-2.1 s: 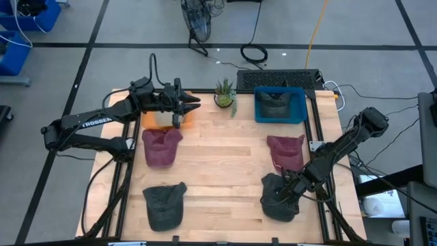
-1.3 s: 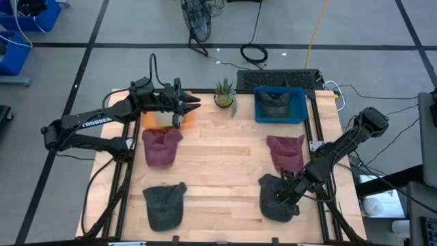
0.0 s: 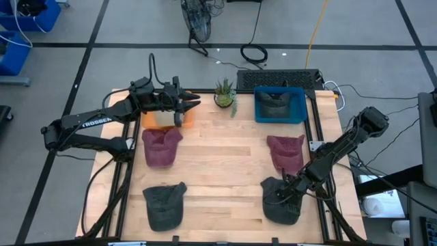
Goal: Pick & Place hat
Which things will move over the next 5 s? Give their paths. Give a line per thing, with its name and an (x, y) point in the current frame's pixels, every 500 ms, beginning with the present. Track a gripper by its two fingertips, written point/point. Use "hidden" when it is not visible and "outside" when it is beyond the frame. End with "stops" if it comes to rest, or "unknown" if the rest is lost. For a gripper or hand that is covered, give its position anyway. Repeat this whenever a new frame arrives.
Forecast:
dark grey cap: (281, 201) (279, 169) (277, 137) (275, 105) (276, 104) (280, 111) (280, 109) (277, 105) (277, 102) stops
robot's right gripper: (283, 205)/(283, 202) (276, 201)/(276, 200) (274, 152)/(274, 152) (280, 110)/(280, 109) (279, 107)/(279, 106) (282, 114)/(282, 114) (281, 112)/(281, 112) (278, 106)/(278, 106) (275, 104)/(275, 104) (275, 100)/(276, 95) (271, 95)/(273, 89)

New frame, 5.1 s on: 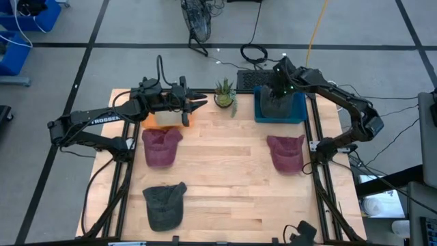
robot's left gripper: (207, 97)/(208, 101) (207, 97)/(208, 101) (207, 97)/(208, 101) (207, 97)/(208, 102) (208, 102)/(208, 106) (199, 111)/(199, 114) (200, 111)/(202, 115) (208, 116)/(209, 120) (207, 130)/(208, 134) (205, 143)/(206, 148) (207, 171)/(207, 175)
robot's right gripper: (270, 95)/(272, 90) (274, 109)/(276, 107) (272, 112)/(273, 110) (272, 110)/(275, 107) (272, 107)/(275, 104) (254, 120)/(256, 116) (247, 132)/(248, 128) (243, 140)/(244, 136) (244, 150)/(244, 146) (246, 161)/(245, 156) (246, 160)/(245, 156)

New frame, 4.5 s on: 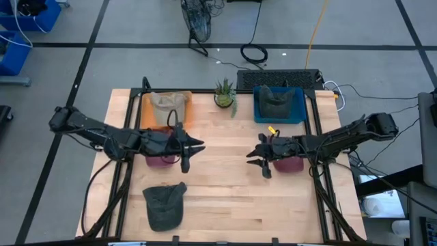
dark grey cap: (165, 206) (165, 206) (165, 206) (165, 206) (165, 206) (165, 206) (170, 204) (187, 193) (212, 163) (226, 141) (234, 146)
robot's left gripper: (205, 143)/(206, 148) (207, 171)/(207, 175) (195, 177)/(195, 185) (167, 198)/(169, 208) (163, 202)/(166, 211) (163, 203)/(165, 212) (168, 203)/(169, 209) (187, 204)/(187, 205) (215, 163)/(215, 164) (226, 144)/(226, 145) (235, 146)/(235, 148)
robot's right gripper: (246, 161)/(245, 156) (246, 160)/(245, 156) (246, 157)/(246, 153) (251, 159)/(250, 155) (251, 159)/(251, 155) (251, 160)/(251, 155) (251, 160)/(251, 156) (251, 160)/(251, 156) (253, 160)/(252, 156) (262, 152)/(262, 148) (268, 142)/(269, 138)

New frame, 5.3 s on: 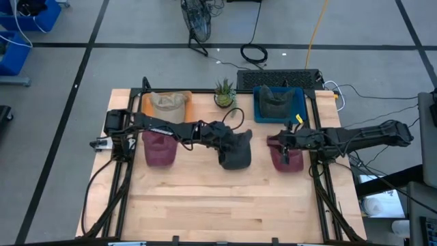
dark grey cap: (234, 150) (234, 150) (234, 150) (234, 150) (235, 150) (235, 150) (239, 145) (254, 120) (272, 98) (274, 100) (276, 103)
robot's left gripper: (236, 144)/(237, 150) (231, 133)/(233, 140) (229, 118)/(230, 124) (211, 116)/(214, 123) stops
robot's right gripper: (268, 143)/(268, 139) (259, 142)/(260, 138) (244, 144)/(244, 139) (234, 150)/(234, 146) (234, 152)/(233, 147) (235, 153)/(235, 149) (238, 151)/(238, 151) (257, 121)/(257, 121) (274, 102)/(274, 102) (277, 103)/(277, 102) (278, 107)/(277, 105)

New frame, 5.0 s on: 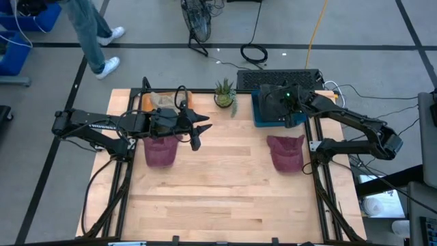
robot's right gripper: (278, 107)/(277, 105) (277, 100)/(278, 95) (272, 108)/(275, 106) (276, 107)/(278, 106) (276, 113)/(278, 113) (279, 104)/(281, 103) (276, 107)/(277, 106) (269, 126)/(270, 125) (275, 121)/(276, 120) (274, 119)/(275, 118) (269, 124)/(270, 123)

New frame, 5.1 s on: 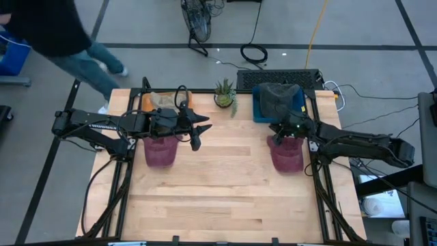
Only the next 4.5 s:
maroon cap: (286, 153) (286, 153) (286, 153) (286, 153) (286, 153) (286, 153) (287, 151) (285, 142) (280, 122) (279, 106)
robot's left gripper: (210, 118)/(213, 124) (213, 126)/(215, 132) stops
robot's right gripper: (269, 125)/(269, 123) (264, 135)/(264, 134) (272, 138)/(272, 137) (282, 144)/(282, 142) (282, 150)/(281, 143) (282, 152)/(281, 144) (282, 150)/(282, 145) (283, 146)/(283, 145) (281, 118)/(281, 118) (278, 100)/(278, 100)

